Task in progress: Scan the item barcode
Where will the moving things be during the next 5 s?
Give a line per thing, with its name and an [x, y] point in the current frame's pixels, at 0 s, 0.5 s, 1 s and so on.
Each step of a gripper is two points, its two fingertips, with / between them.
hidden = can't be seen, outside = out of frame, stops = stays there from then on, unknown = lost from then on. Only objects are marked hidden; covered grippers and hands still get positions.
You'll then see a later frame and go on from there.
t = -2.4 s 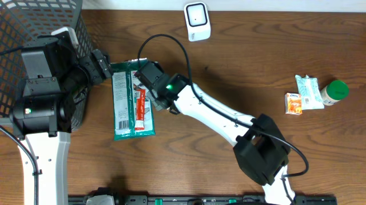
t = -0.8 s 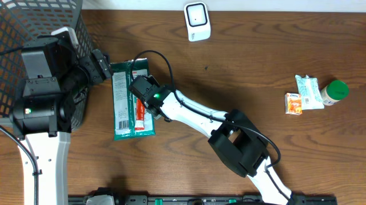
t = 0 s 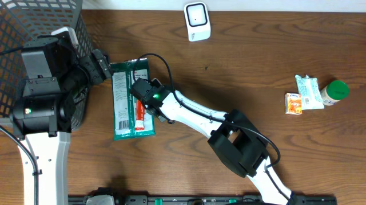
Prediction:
small orange tissue pack: hidden hidden hidden hidden hidden hidden hidden hidden [166, 90] [166, 81] [160, 71]
right gripper: [153, 109]/[168, 100] [151, 104]/[167, 95] [152, 106]/[168, 97] [153, 108]/[168, 99] [153, 108]/[168, 100] [154, 108]/[168, 101] [157, 104]/[170, 97] [160, 100]/[173, 93] [165, 92]/[172, 88] [166, 82]/[170, 80] [160, 71]/[164, 70]

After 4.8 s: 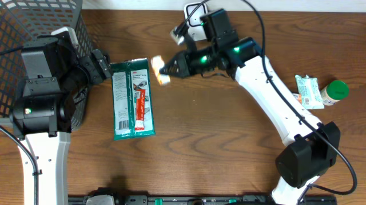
small orange tissue pack: [160, 71] hidden hidden hidden [191, 19] [193, 15] [196, 10] [221, 46] [255, 77] hidden hidden
small orange tissue pack: [293, 104] hidden hidden hidden [293, 104] [293, 104] [293, 104] [293, 104] [293, 104] [298, 105] [304, 106]
pale teal wipes packet: [309, 92] [309, 92] [309, 92] [309, 92] [309, 92] [309, 92] [309, 92] hidden [309, 92] [315, 93] [323, 95]
white jar with green lid: [335, 93] [335, 93] [335, 93] [335, 93] [335, 93] [335, 93] [335, 93] [335, 93] [335, 93] [341, 92] [350, 90]
right gripper: [160, 71]/[164, 70] outside outside outside [192, 16]/[196, 20] [193, 13]/[196, 17] [195, 10]/[199, 14] [219, 45]/[224, 45] [249, 76]/[260, 74] [269, 90]/[283, 88] [284, 98]/[300, 96]

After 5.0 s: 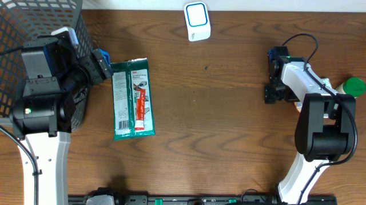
red stick sachet: [140, 109] [140, 109] [140, 109] [140, 109] [140, 109] [140, 109] hidden [161, 106] [161, 107] [165, 106] hidden
right gripper: [284, 98]/[300, 96] [280, 92]/[299, 91] [269, 90]/[283, 89] [197, 83]/[204, 80] [139, 99]/[148, 96] [134, 111]/[147, 108] [140, 113]/[147, 111] [153, 110]/[157, 108] [160, 108]/[164, 106] [163, 108]/[167, 106] [177, 108]/[181, 105]

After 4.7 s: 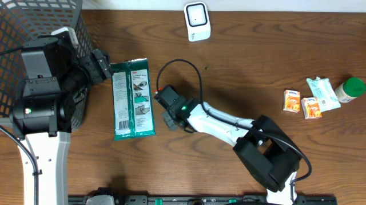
red stick sachet: [166, 105] hidden [189, 106] stops
right gripper: [165, 108]/[169, 105] [184, 108]/[188, 105] [187, 108]/[192, 105] [202, 98]/[206, 94] [192, 105]/[197, 103] [190, 108]/[195, 105] [191, 112]/[195, 106] [190, 112]/[194, 106] [189, 112]/[193, 106] [188, 111]/[193, 106] [186, 110]/[193, 107]

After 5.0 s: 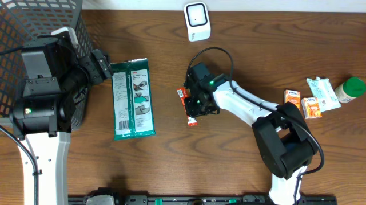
red stick sachet: [186, 106] [186, 106] [186, 106] [186, 106] [187, 106] [196, 86] [203, 64] [210, 42] [217, 20] [221, 11] [227, 6]
right gripper: [186, 110]/[193, 107] [189, 109]/[194, 105] [188, 110]/[193, 106] [185, 110]/[192, 107] [187, 110]/[192, 108] [197, 92]/[201, 90] [206, 70]/[210, 69] [215, 47]/[220, 47] [224, 25]/[229, 25] [227, 16]/[231, 16] [234, 11]/[238, 12]

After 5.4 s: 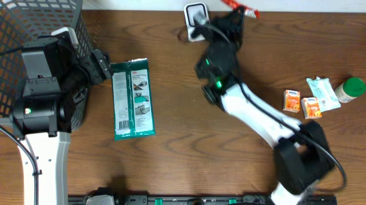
red stick sachet: [233, 3] [225, 14] [218, 25] [214, 30] [213, 27] [214, 24] [222, 27] [225, 20] [234, 16] [259, 45] [301, 80]
right gripper: [240, 7]/[244, 8] [230, 18]/[234, 19] [220, 29]/[224, 30] [216, 34]/[220, 35] [214, 31]/[218, 32] [215, 26]/[219, 28] [224, 29]/[227, 30] [226, 21]/[230, 22] [236, 18]/[240, 18] [259, 48]/[264, 46] [300, 83]/[305, 81]

